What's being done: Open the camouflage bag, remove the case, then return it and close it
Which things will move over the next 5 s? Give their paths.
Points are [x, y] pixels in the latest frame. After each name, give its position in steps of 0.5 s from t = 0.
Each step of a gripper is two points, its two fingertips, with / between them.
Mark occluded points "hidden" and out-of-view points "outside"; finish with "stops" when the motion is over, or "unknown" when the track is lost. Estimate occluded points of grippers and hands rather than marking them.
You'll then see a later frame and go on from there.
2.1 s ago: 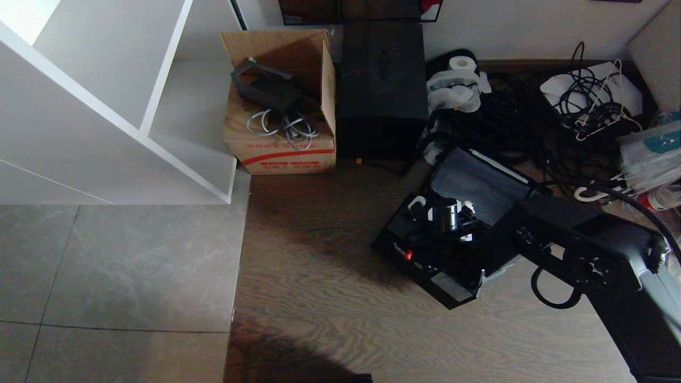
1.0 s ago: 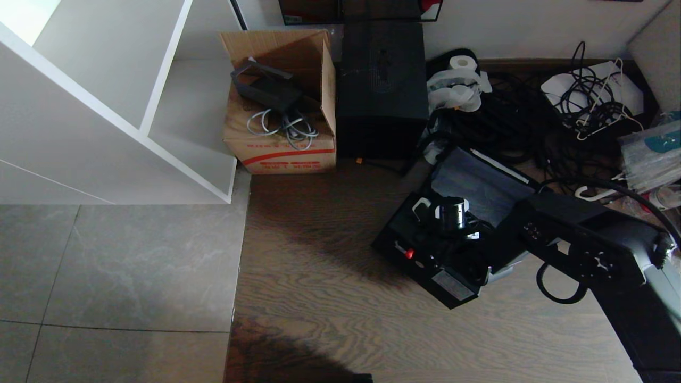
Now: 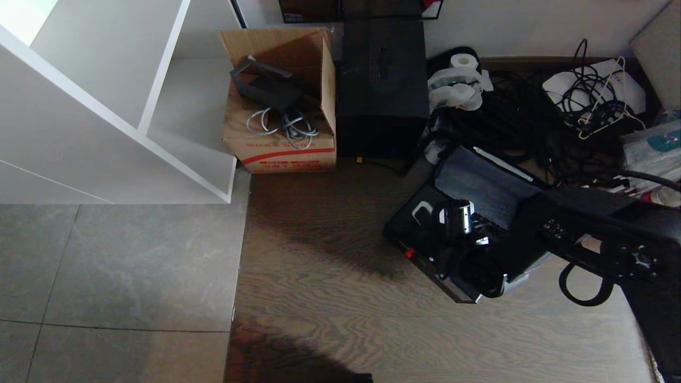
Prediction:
black case with red knob: [442, 242] [453, 228] [465, 203] [476, 185] [482, 177] [490, 172] [498, 173] [507, 176] [515, 181] stops
camouflage bag with red lining: [479, 209] [485, 206] [485, 203] [486, 201] [487, 199] [488, 199] [488, 199] [490, 199] [494, 200] stops
robot's right gripper: [458, 214]/[461, 211] [469, 197]/[472, 194] [488, 165]/[491, 162] [503, 141]/[507, 138] [511, 131]/[515, 128] [523, 122]/[527, 119] [531, 122]/[535, 119] [540, 124]/[545, 121] [548, 136]/[553, 133] [546, 132]/[551, 129] [551, 131]/[555, 127]

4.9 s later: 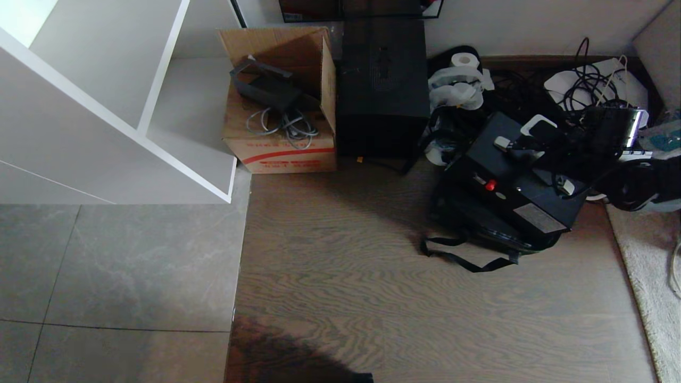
black case with red knob: [519, 179] [526, 182] [533, 184] [539, 187] [543, 188] [547, 191] [547, 194] [546, 197] [542, 201] [538, 202] [533, 204]
robot's right gripper: [549, 131]/[554, 128] [559, 133]/[563, 130] [567, 140]/[571, 136] [571, 141]/[575, 137] [577, 139]/[581, 136] [582, 143]/[587, 139] [581, 149]/[586, 145] [579, 152]/[584, 149] [573, 158]/[577, 155] [567, 160]/[571, 157] [560, 164]/[564, 161]

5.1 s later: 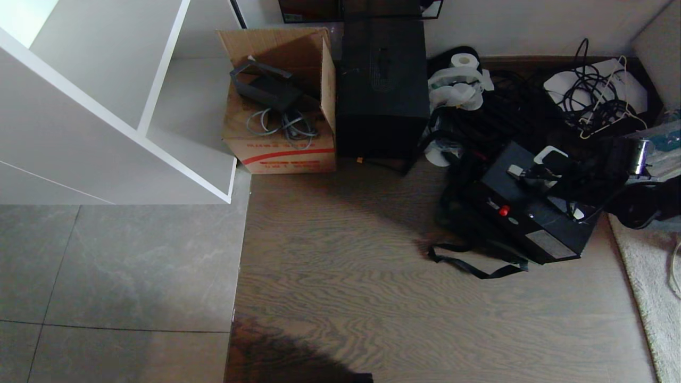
black case with red knob: [532, 204] [530, 195] [524, 195] [517, 201] [510, 206] [505, 209] stops
robot's right gripper: [560, 165]/[563, 162] [556, 154]/[560, 150] [550, 148]/[553, 144] [536, 164]/[539, 161] [526, 178]/[529, 175] [514, 193]/[530, 176] [512, 223]/[536, 201] [498, 247]/[521, 228] [488, 243]/[511, 223] [483, 246]/[505, 226] [479, 244]/[502, 225]

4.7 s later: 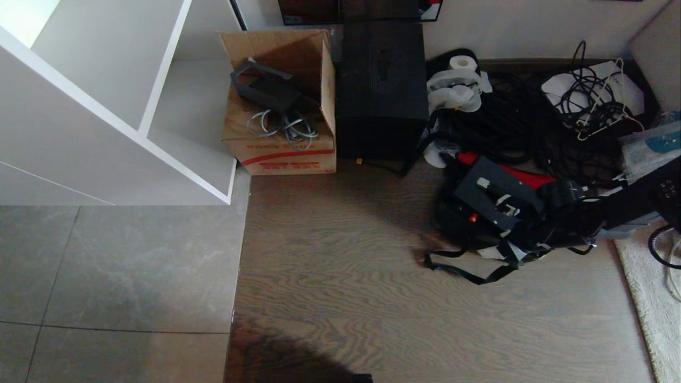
robot's right gripper: [482, 246]/[504, 227] [479, 245]/[500, 225] [476, 244]/[497, 223] [476, 247]/[496, 225] [473, 261]/[491, 238] [470, 260]/[488, 237] [474, 246]/[495, 223] [480, 242]/[503, 216] [478, 250]/[499, 223] [481, 245]/[493, 230] [485, 240]/[485, 239]

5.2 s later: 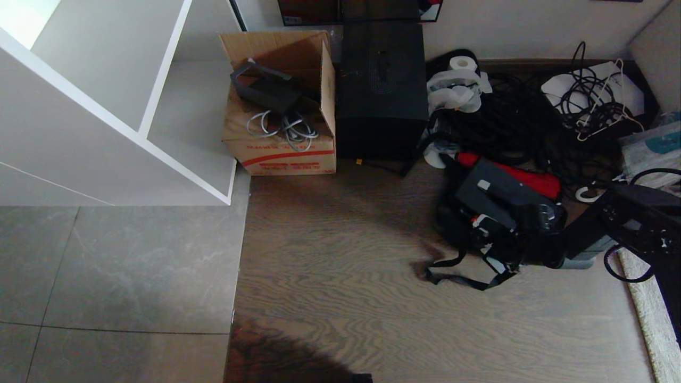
black case with red knob: [505, 212] [493, 227] [493, 228] [493, 228] [493, 228] [493, 228] [493, 228] [494, 224] [498, 219] stops
robot's right gripper: [481, 247]/[482, 246] [472, 253]/[472, 253] [475, 247]/[475, 246] [469, 236]/[470, 235] [467, 237]/[468, 236] [467, 236]/[468, 235] [465, 234]/[466, 233] [459, 242]/[474, 226] [460, 248]/[479, 227] [461, 254]/[481, 231] [453, 253]/[475, 229]

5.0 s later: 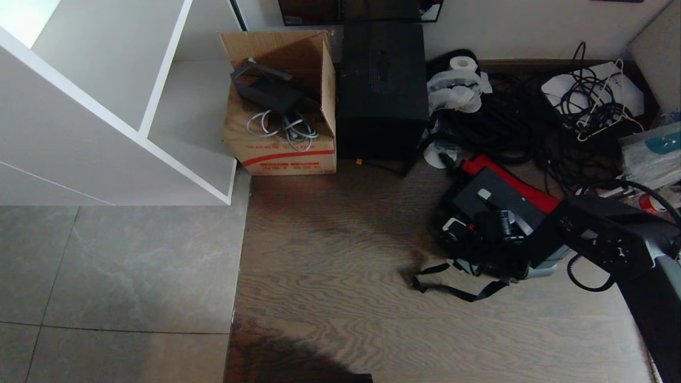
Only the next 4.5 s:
black case with red knob: [501, 217] [501, 217] [501, 216] [500, 222] [498, 227] [495, 233] [487, 241] stops
camouflage bag with red lining: [497, 219] [497, 219] [497, 218] [495, 223] [494, 228] [491, 233] [485, 238] stops
robot's right gripper: [453, 253]/[475, 229] [457, 241]/[468, 230] [463, 230]/[464, 230] [473, 218]/[474, 217] [474, 227]/[475, 226] [466, 240]/[467, 239] [455, 254]/[466, 238] [453, 260]/[470, 235] [462, 253]/[484, 227] [478, 244]/[503, 218]

